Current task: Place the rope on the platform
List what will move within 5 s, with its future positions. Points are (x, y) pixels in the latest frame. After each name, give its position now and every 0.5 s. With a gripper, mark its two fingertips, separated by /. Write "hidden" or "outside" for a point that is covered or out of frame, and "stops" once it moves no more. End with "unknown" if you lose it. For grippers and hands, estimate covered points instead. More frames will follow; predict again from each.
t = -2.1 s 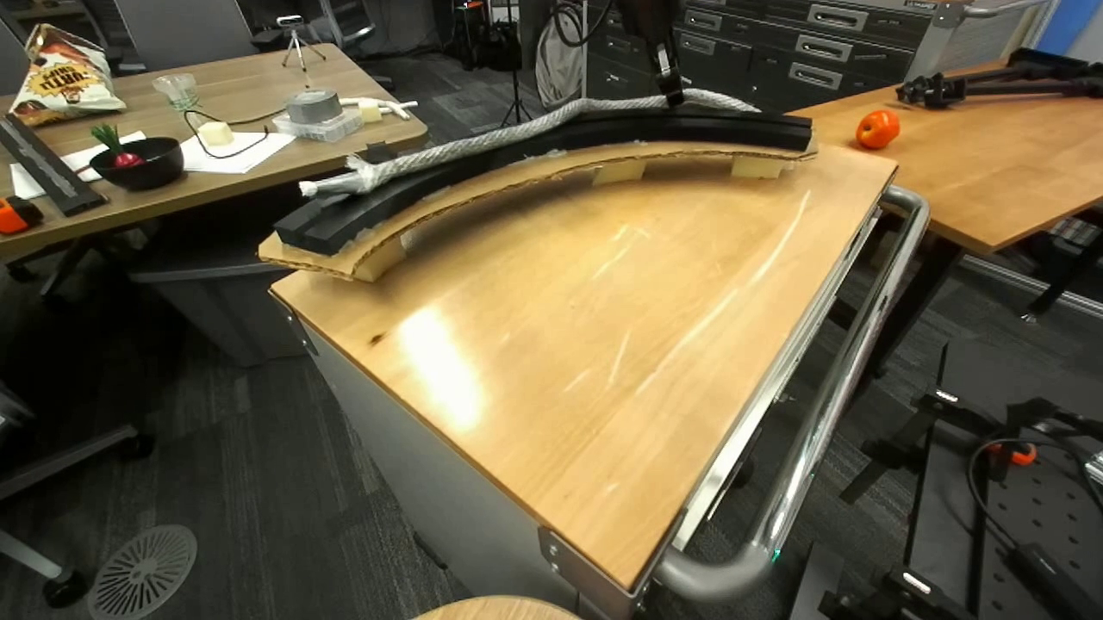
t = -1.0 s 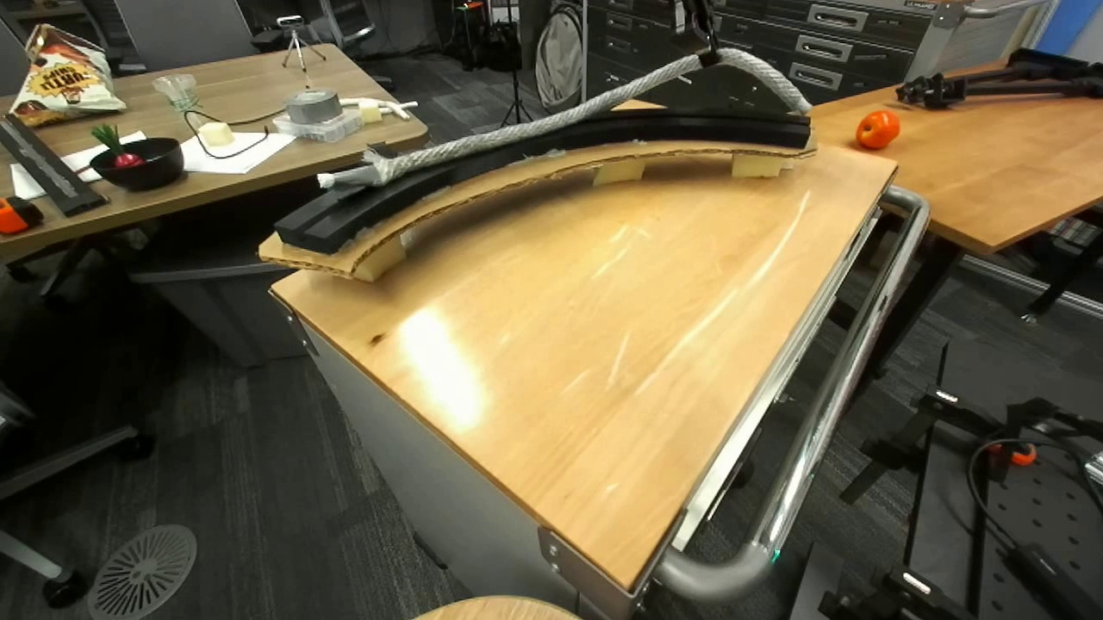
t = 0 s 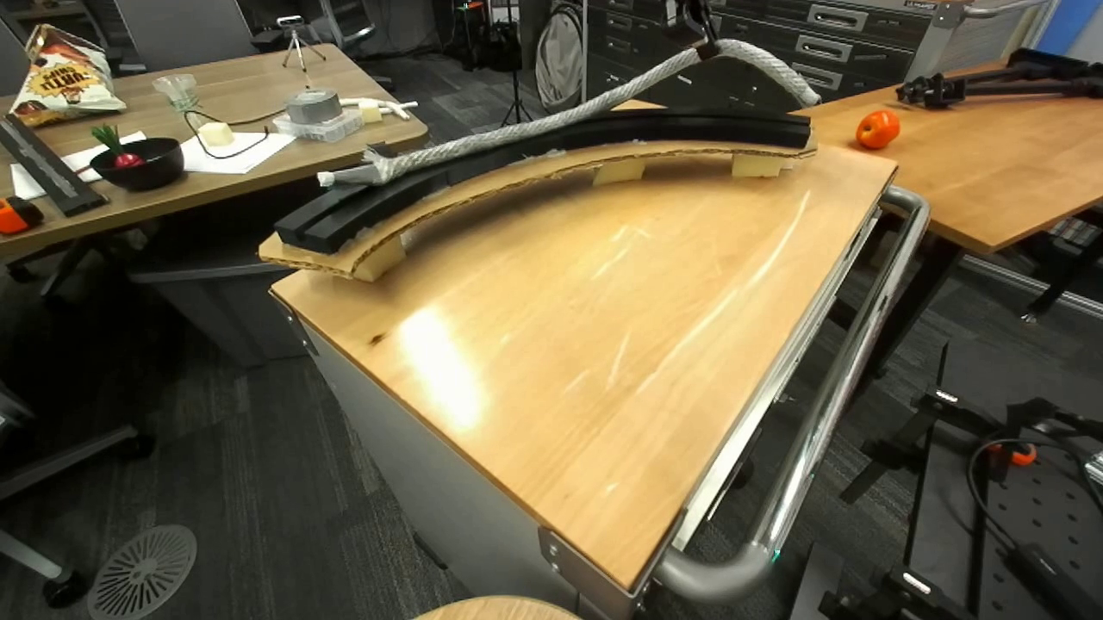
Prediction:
gripper: (711, 48)/(710, 55) (708, 53)/(707, 62) (704, 41)/(701, 77) (650, 44)/(656, 91) (656, 49)/(668, 95) (670, 3)/(695, 50) outside outside/(744, 1) outside outside outside/(620, 15)

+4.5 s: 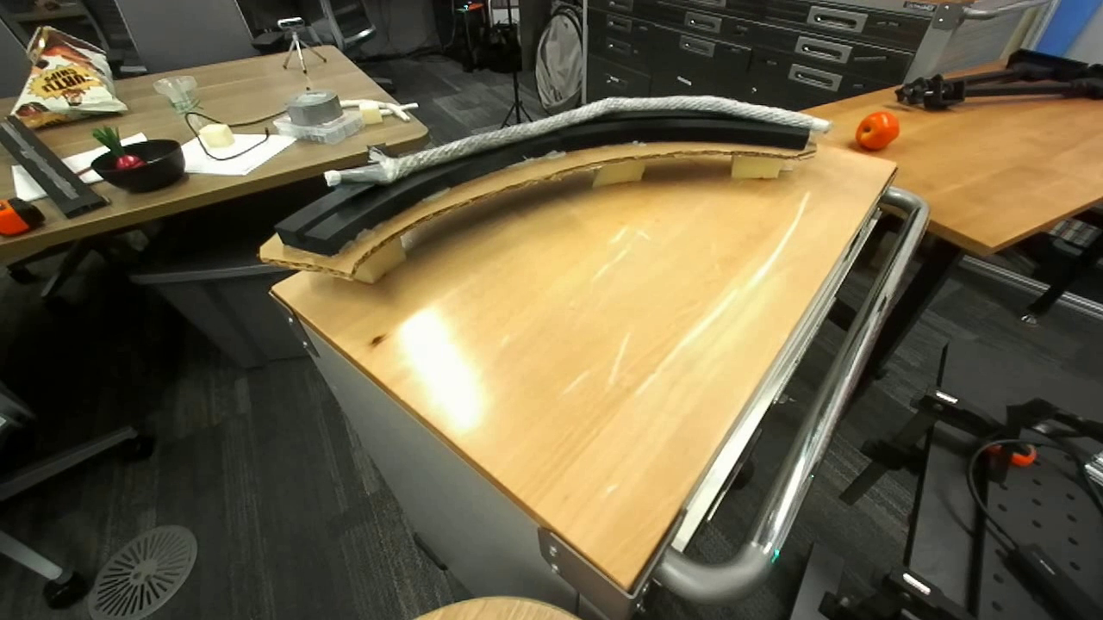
gripper: outside outside/(619, 15) outside outside outside outside outside outside outside/(696, 20) (622, 44)/(653, 69) (606, 69)/(638, 93)

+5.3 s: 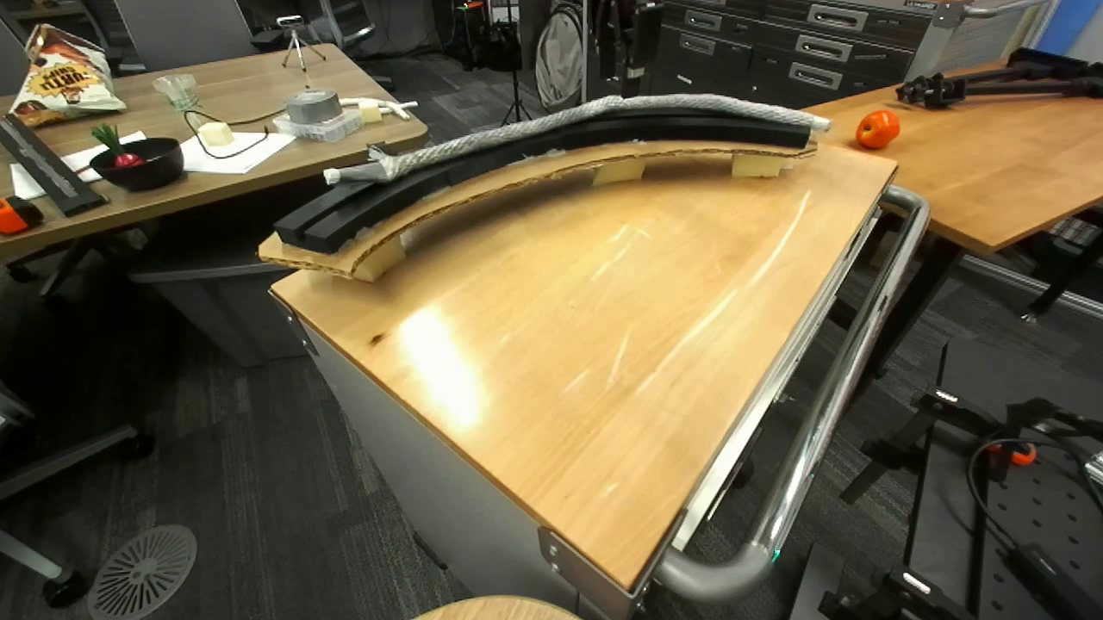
white braided rope: (576, 115) (576, 115) (576, 115) (576, 115) (576, 115) (574, 115) (572, 115) (570, 116) (559, 116) (548, 117) (539, 123)
gripper: (607, 80)/(630, 98) (601, 75)/(629, 99) (604, 82)/(631, 104) (608, 86)/(631, 105) (608, 98)/(624, 112) (609, 106)/(620, 115) (608, 102)/(611, 105) (614, 104)/(617, 106) (600, 102)/(603, 105) (593, 102)/(596, 105) (582, 113)/(584, 116)

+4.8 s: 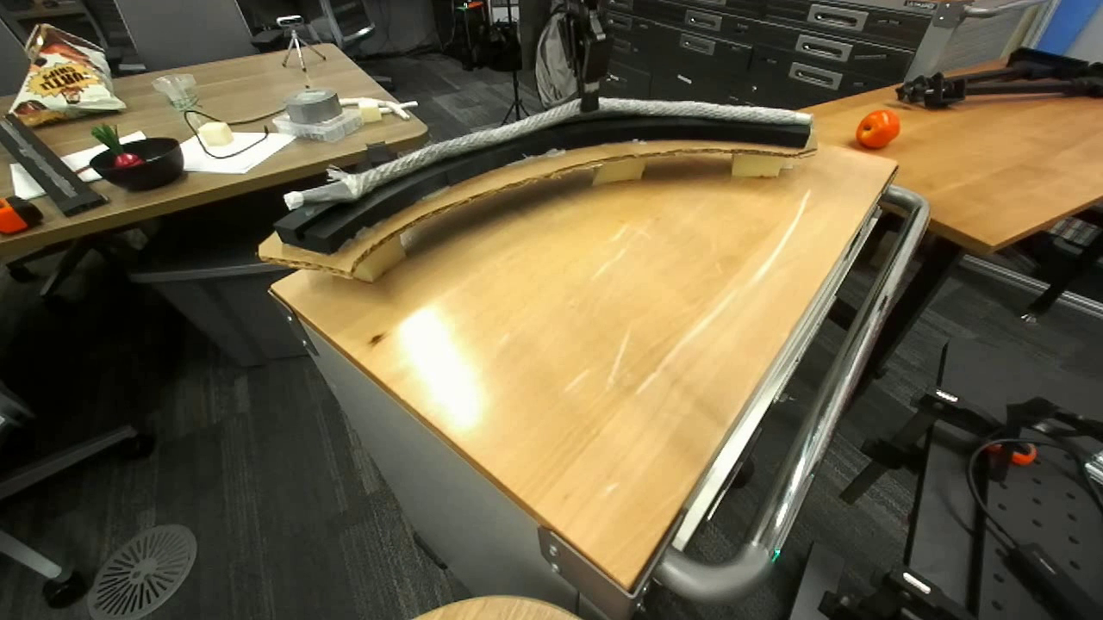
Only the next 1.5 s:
gripper: (588, 109)/(591, 112) (575, 116)/(578, 119) (555, 65)/(569, 83) outside

